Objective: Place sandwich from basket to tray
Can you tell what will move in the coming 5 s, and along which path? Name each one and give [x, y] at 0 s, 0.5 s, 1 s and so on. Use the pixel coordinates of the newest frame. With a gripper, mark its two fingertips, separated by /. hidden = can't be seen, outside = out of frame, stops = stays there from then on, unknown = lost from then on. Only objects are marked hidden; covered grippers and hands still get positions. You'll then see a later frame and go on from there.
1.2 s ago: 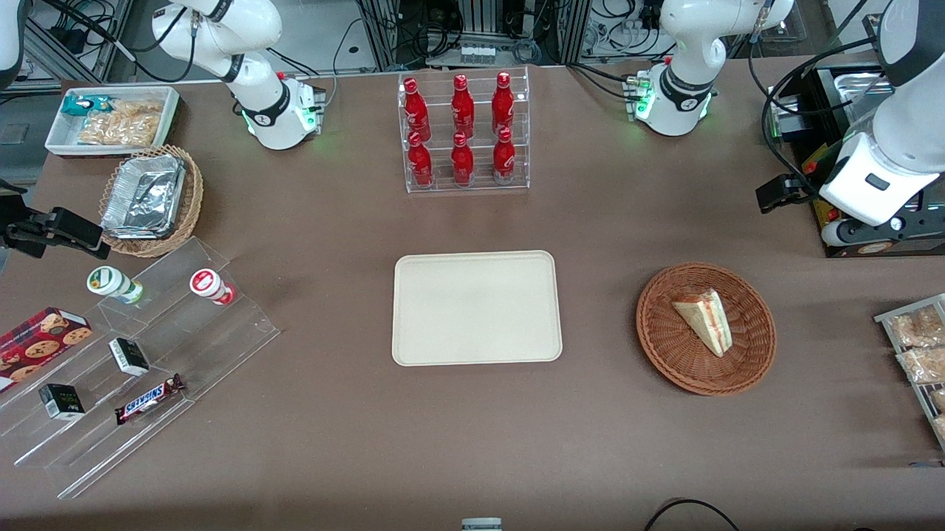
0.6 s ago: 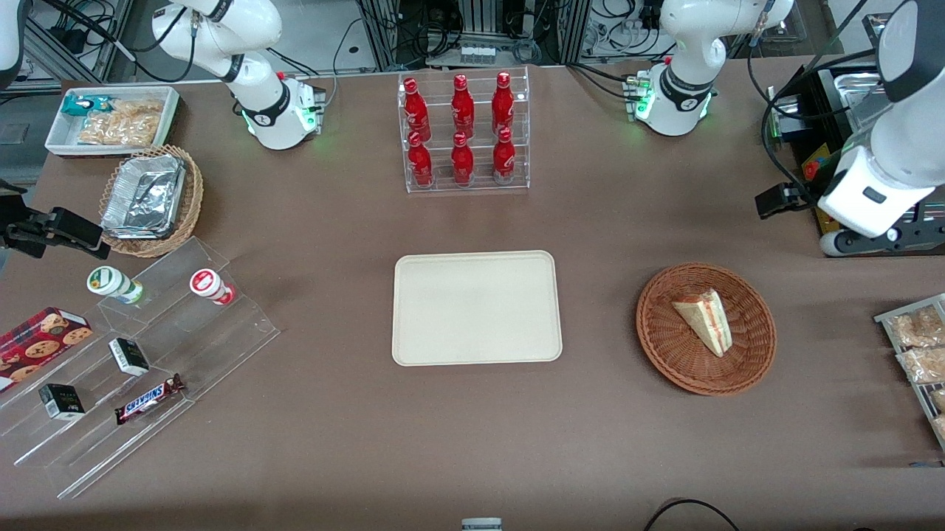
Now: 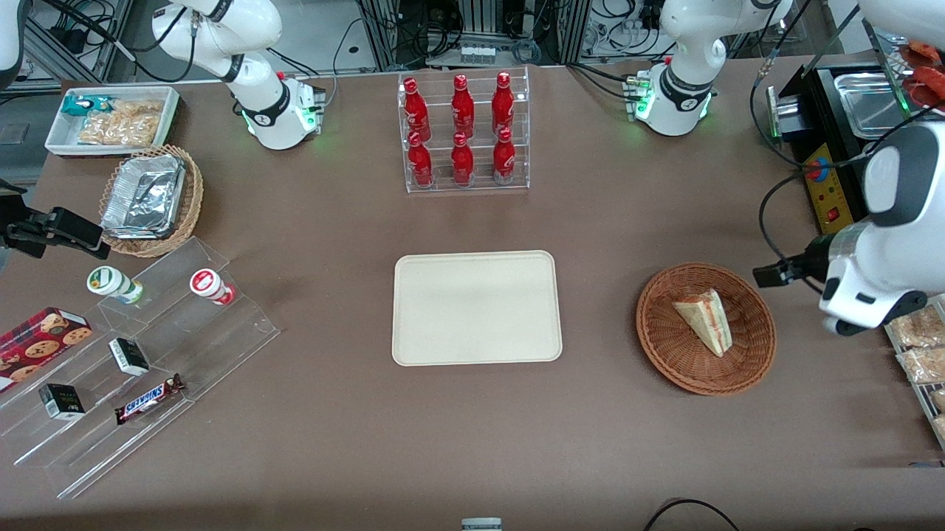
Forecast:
triangular sandwich: [706, 320] [706, 320] [706, 320] [706, 320] [706, 320] [706, 320] [706, 320] [706, 320] [703, 322] [668, 319] [578, 303]
gripper: [758, 275]/[805, 255] [727, 309]/[764, 283] [705, 326]/[737, 300] [691, 326]/[721, 300] [688, 326]/[718, 300] [681, 322]/[712, 297] [687, 320]/[717, 299] [689, 316]/[716, 299] [699, 309]/[706, 304] [672, 303]/[678, 300] [564, 268]/[572, 268]

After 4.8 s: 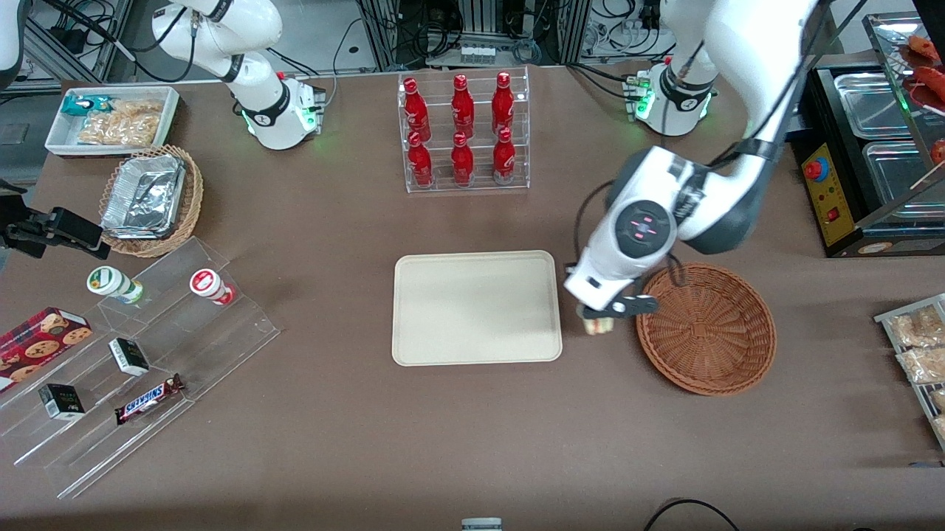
triangular sandwich: [598, 307] [538, 295] [511, 294] [486, 294] hidden hidden [486, 294] stops
gripper: [594, 277]/[601, 276] [536, 268]/[544, 267] [506, 273]/[514, 272] [485, 275]/[493, 275] [479, 276]/[495, 274] [469, 284]/[508, 279] [502, 290]/[546, 282] [654, 284]/[707, 278] [750, 213]/[812, 206] [768, 175]/[834, 166] [766, 178]/[831, 169]

